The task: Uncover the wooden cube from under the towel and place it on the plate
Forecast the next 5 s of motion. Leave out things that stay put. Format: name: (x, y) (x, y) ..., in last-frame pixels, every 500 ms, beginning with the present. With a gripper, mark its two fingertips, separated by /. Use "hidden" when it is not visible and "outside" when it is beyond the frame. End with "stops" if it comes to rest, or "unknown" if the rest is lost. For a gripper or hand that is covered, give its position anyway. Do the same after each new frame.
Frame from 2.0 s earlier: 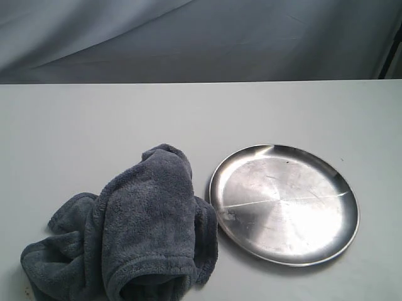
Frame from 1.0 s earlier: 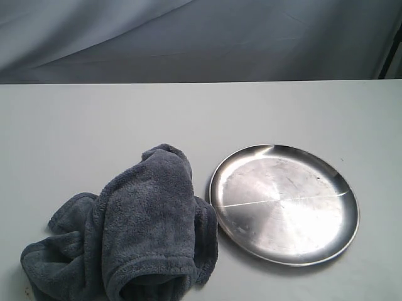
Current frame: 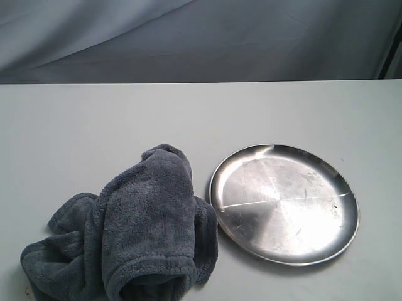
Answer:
robot's left gripper: outside (32, 193)/(32, 193) (94, 209)/(94, 209) (135, 160)/(135, 160) (101, 135)/(101, 135) (49, 204)/(49, 204) (56, 285)/(56, 285) outside (182, 287)/(182, 287) (170, 281)/(179, 292) (169, 284)/outside

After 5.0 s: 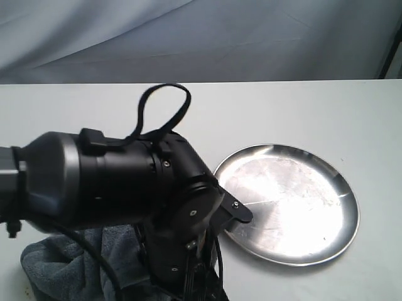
grey towel: (129, 231) (128, 231) (128, 230) (128, 230) (125, 226) (115, 200) (98, 189) (91, 204) (90, 214) (92, 218) (92, 218)
robot's left gripper: (169, 284)/outside outside outside (177, 286)/(178, 287) (156, 192)/(158, 194) (102, 108)/(104, 109) (41, 104)/(43, 104) outside outside (2, 203)/(40, 211) outside/(33, 213)

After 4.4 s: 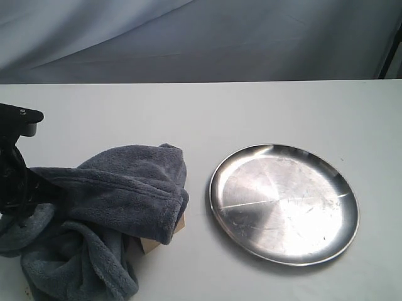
grey towel: (92, 218) (92, 218) (92, 218) (92, 218) (92, 218) (92, 218) (92, 217) (91, 217) (91, 216) (87, 210) (80, 205)
robot's left gripper: (8, 204)/(33, 210) outside/(38, 215) (6, 175)/(50, 196) (95, 177)/(130, 214) (150, 200)/(184, 246) (170, 225)/(201, 268) (147, 202)/(176, 238) (165, 215)/(167, 217) (159, 191)/(161, 193) (141, 149)/(143, 151) (78, 123)/(81, 125)

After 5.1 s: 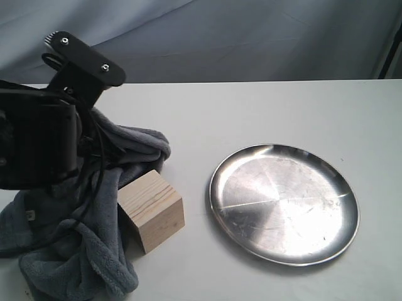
grey towel: (78, 204) (76, 210) (72, 214) (72, 214) (71, 215) (71, 215) (70, 215) (67, 214) stops
robot's left gripper: (64, 120)/(67, 121) (29, 147)/(32, 148) (17, 190)/(19, 190) (3, 187)/(46, 198) outside/(33, 174) (50, 149)/(90, 155) (108, 209)/(116, 215) (90, 225)/(92, 226) (68, 201)/(71, 203) (83, 164)/(121, 194) (117, 155)/(155, 201)

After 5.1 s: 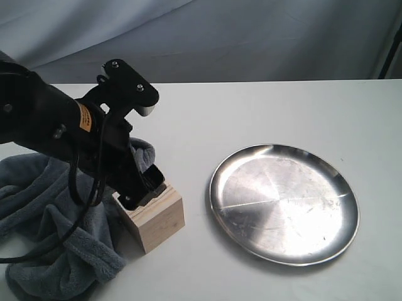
wooden cube: (150, 211) (150, 211) (150, 211) (150, 211) (145, 208) (144, 209) (144, 209) (144, 209) (144, 209) (144, 207) (145, 201)
robot's left gripper: (121, 148)/(161, 196) (134, 160)/(170, 206) (137, 169)/(172, 215) (140, 177)/(173, 222) (134, 177)/(172, 216) (132, 188)/(169, 226) (131, 198)/(167, 237) (131, 198)/(167, 237) (132, 199)/(166, 236) (137, 197)/(168, 229) (138, 190)/(169, 221)

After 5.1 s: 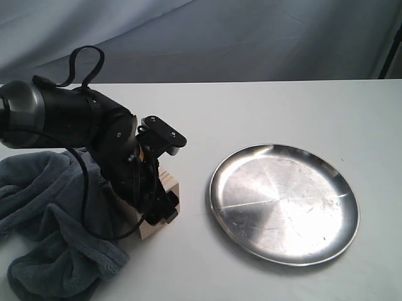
grey towel: (67, 214) (76, 213) (97, 210) (104, 208) (101, 208) (103, 208) (104, 208) (105, 210) stops
wooden cube: (145, 201) (162, 190) (199, 179) (195, 170) (165, 165) (189, 168) (197, 180) (189, 187) (180, 193) (172, 200) (174, 201)
robot's left gripper: (137, 190)/(168, 222) (151, 177)/(185, 205) (200, 158)/(231, 198) (182, 141)/(213, 181) (152, 154)/(187, 185) (181, 162)/(221, 188) (178, 180)/(212, 211) (165, 205)/(194, 239) (157, 195)/(194, 236) (156, 167)/(194, 210) (155, 182)/(192, 224)

